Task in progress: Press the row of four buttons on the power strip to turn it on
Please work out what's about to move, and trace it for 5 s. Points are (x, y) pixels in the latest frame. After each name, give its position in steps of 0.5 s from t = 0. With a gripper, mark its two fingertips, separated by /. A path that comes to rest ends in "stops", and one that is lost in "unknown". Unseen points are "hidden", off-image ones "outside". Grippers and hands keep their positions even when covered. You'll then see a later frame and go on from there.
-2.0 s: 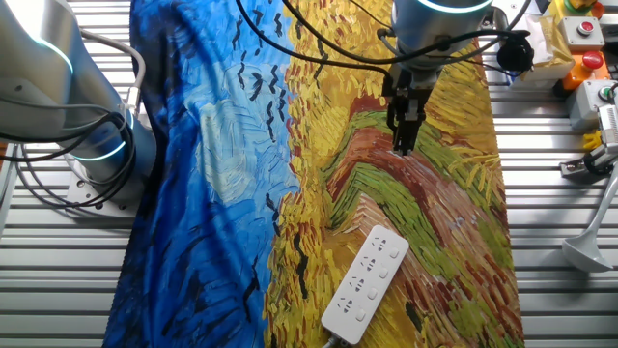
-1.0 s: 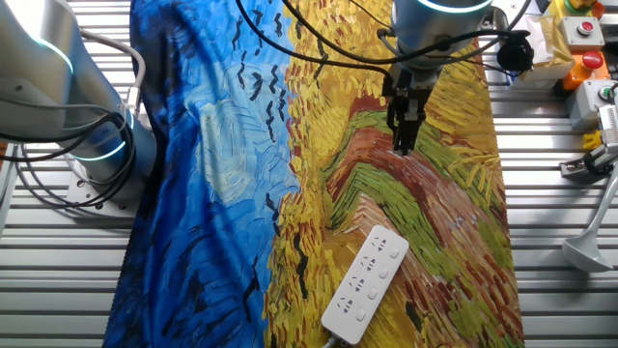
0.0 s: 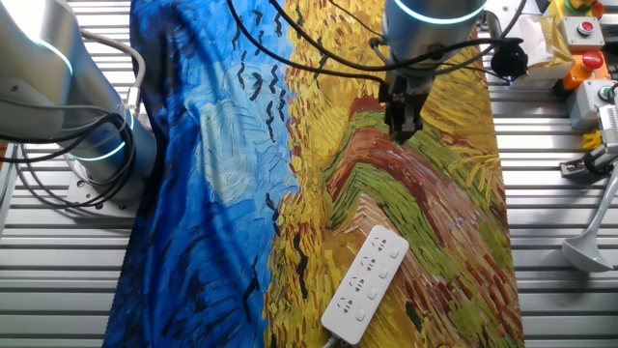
gripper: (392, 111)/(395, 139) (393, 125)/(393, 126) (393, 126)/(393, 126) (382, 145)/(382, 145) (365, 178)/(365, 178) (357, 190)/(357, 190) (357, 190)/(357, 190) (348, 204)/(349, 204) (334, 232)/(348, 245) (324, 229)/(352, 247) (322, 224)/(352, 245)

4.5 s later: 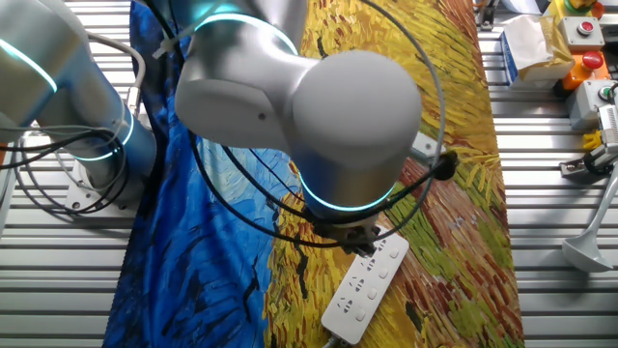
gripper: (324, 229)/(352, 247) (322, 224)/(352, 245) (305, 248)/(342, 276) (308, 274)/(350, 296) (311, 277)/(352, 300) (314, 277)/(354, 302) (321, 283)/(361, 306) (324, 288)/(363, 310) (319, 286)/(365, 312) (313, 285)/(361, 315) (317, 288)/(355, 311)

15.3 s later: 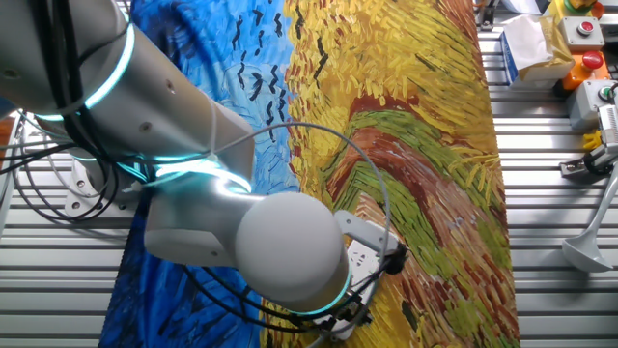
gripper: (314, 288)/(352, 310) (313, 287)/(358, 314) (308, 281)/(350, 307) (300, 280)/(350, 311) (301, 283)/(350, 313) (300, 283)/(348, 312) (300, 281)/(348, 311) (301, 281)/(348, 310) (303, 281)/(350, 310) (310, 284)/(348, 308) (311, 284)/(348, 308)

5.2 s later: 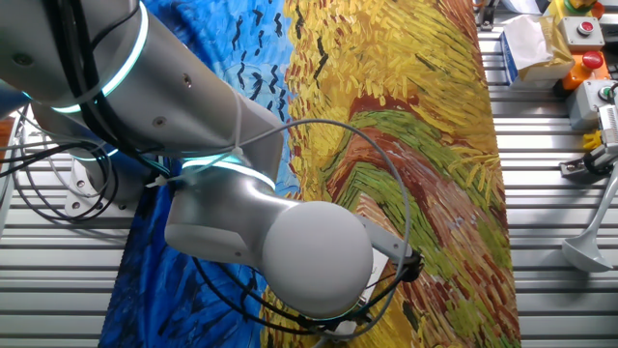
gripper: (311, 284)/(348, 308) (313, 284)/(350, 308) (307, 279)/(354, 310) (306, 279)/(354, 310) (310, 281)/(356, 311) (314, 284)/(352, 308) (315, 284)/(353, 309) (306, 271)/(355, 306) (299, 274)/(352, 303) (302, 278)/(355, 305) (309, 284)/(360, 314)

